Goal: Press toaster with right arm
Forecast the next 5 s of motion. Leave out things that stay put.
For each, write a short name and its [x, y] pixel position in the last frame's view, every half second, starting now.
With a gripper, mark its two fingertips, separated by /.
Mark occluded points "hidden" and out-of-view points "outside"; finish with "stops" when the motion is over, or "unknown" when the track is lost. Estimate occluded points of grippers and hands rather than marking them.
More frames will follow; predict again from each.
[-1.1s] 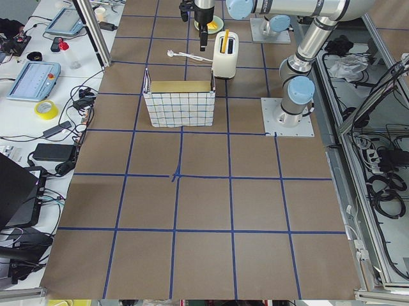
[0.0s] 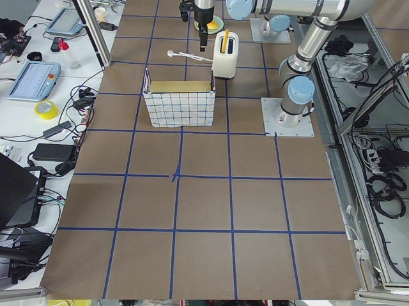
right gripper: outside outside outside outside [224, 5]/[226, 5] [225, 13]/[227, 13] [226, 22]/[228, 22] [227, 29]/[229, 29] [227, 32]/[229, 31] [226, 34]/[228, 33] [225, 36]/[227, 36]

